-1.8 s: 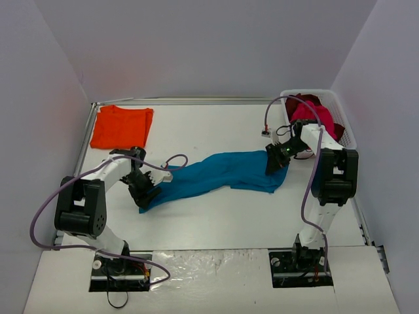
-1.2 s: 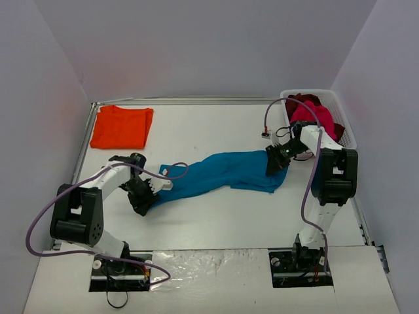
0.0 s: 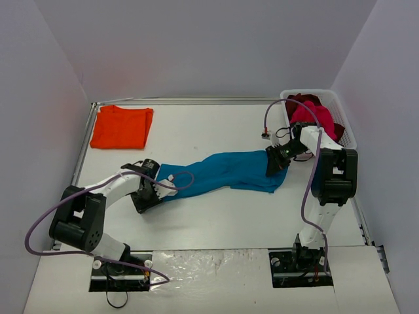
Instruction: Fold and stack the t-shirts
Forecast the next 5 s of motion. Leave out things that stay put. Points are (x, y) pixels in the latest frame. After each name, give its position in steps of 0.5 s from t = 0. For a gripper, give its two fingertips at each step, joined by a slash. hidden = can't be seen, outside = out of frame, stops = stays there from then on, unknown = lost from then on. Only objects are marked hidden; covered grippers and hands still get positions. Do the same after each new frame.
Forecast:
teal t-shirt: (219, 175) (219, 175) (219, 175) (219, 175) (219, 175) (219, 175) (216, 167) (210, 156) (207, 147) (217, 161) (212, 152)
robot's left gripper: (139, 206)/(141, 211) (139, 205)/(140, 206) (145, 204)/(146, 205) (145, 204)/(146, 205) (145, 204)/(146, 205) (145, 204)/(146, 205) (145, 196)/(146, 197) (140, 152)/(141, 153) (116, 124)/(117, 125) (114, 151)/(115, 152) (108, 109)/(109, 110)
robot's right gripper: (266, 176)/(267, 175) (266, 174)/(268, 173) (267, 165)/(270, 163) (269, 176)/(273, 174) (270, 177)/(273, 176) (270, 180)/(272, 179) (273, 175)/(273, 174) (282, 131)/(283, 130) (293, 110)/(294, 109) (306, 125)/(307, 124) (301, 91)/(303, 90)

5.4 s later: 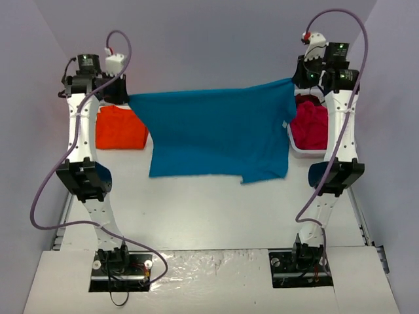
teal t-shirt: (219, 131) (219, 131) (217, 138) (213, 153) (209, 164) (209, 164) (209, 164) (209, 164) (209, 164) (211, 164) (218, 159)
robot's left gripper: (127, 101)/(128, 101) (107, 112)/(108, 112) (93, 108)/(95, 108) (119, 101)/(120, 102) (147, 125)/(162, 135) (123, 110)/(145, 124) (96, 138)/(121, 148) (88, 146)/(115, 154) (87, 151)/(113, 157) (88, 150)/(114, 157) (92, 150)/(117, 157)
robot's right gripper: (292, 80)/(294, 80) (323, 83)/(325, 83) (335, 88)/(338, 87) (299, 88)/(300, 87) (275, 114)/(296, 107) (263, 115)/(264, 114) (237, 120)/(237, 119) (216, 121)/(217, 120) (221, 116)/(222, 116) (228, 114)/(229, 114) (253, 110)/(254, 109)

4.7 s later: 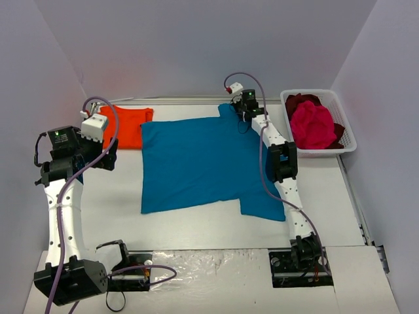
teal t-shirt: (215, 161) (220, 157) (224, 154) (224, 154) (224, 154) (224, 154) (224, 154) (224, 154) (223, 154) (222, 155) (220, 155)
robot's left gripper: (90, 150)/(116, 157) (94, 150)/(119, 157) (97, 150)/(121, 156) (103, 152)/(127, 160) (136, 171)/(148, 184) (148, 185)/(154, 203) (151, 187)/(153, 193) (151, 188)/(152, 190) (151, 188)/(151, 190) (143, 184)/(143, 185) (141, 186)/(142, 187)
robot's right gripper: (240, 112)/(241, 111) (255, 109)/(257, 109) (247, 109)/(253, 105) (250, 85)/(261, 80) (265, 151)/(280, 140) (286, 164)/(303, 157) (285, 166)/(302, 159) (286, 166)/(304, 159) (287, 167)/(305, 158) (280, 183)/(289, 173) (275, 175)/(276, 174)

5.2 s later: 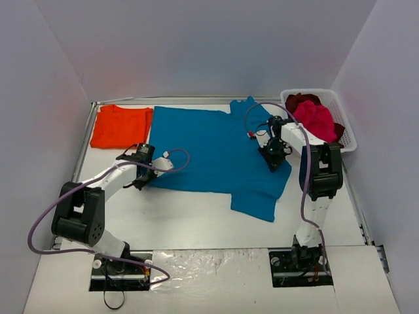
robot's right gripper: (271, 172)/(272, 171) (267, 164)/(268, 164) (264, 160)/(265, 159) (263, 154)/(264, 153) (272, 152)/(274, 150) (271, 193)/(273, 189) (266, 207)/(268, 201) (265, 212)/(266, 204) (262, 215)/(263, 207) (261, 217)/(262, 209) (262, 215)/(263, 213)

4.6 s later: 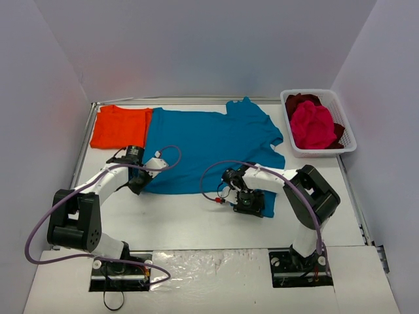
teal t-shirt: (215, 154) (215, 155) (215, 156) (216, 155) (216, 155) (216, 154) (216, 152) (215, 149) (215, 145) stops
robot's left gripper: (139, 190)/(140, 191) (139, 190)/(140, 191) (139, 192)/(140, 193) (139, 193)/(140, 194) (139, 194)/(139, 195) (138, 186)/(139, 187) (138, 180)/(139, 181) (140, 170)/(141, 171) (142, 164)/(143, 165) (141, 168)/(142, 169) (138, 162)/(142, 168)
robot's right gripper: (261, 217)/(262, 210) (262, 215)/(263, 213) (258, 212)/(258, 210) (259, 215)/(259, 214) (257, 213)/(257, 211) (256, 192)/(256, 191) (254, 175)/(255, 173) (252, 158)/(253, 157) (254, 148)/(255, 147) (252, 147)/(253, 146) (251, 145)/(252, 144)

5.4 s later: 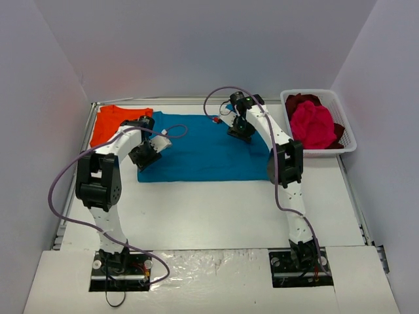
robot's left gripper: (136, 164)/(141, 171) (133, 162)/(140, 171) (136, 177)/(142, 187) (139, 187)/(147, 198) (135, 177)/(149, 193) (126, 177)/(142, 191) (115, 177)/(134, 189) stops
robot's right gripper: (249, 143)/(252, 135) (258, 146)/(263, 137) (266, 162)/(275, 151) (270, 175)/(281, 165) (277, 160)/(288, 153) (279, 158)/(304, 152) (277, 159)/(301, 157) (272, 161)/(295, 160) (273, 162)/(296, 162) (276, 158)/(299, 159) (276, 158)/(299, 159)

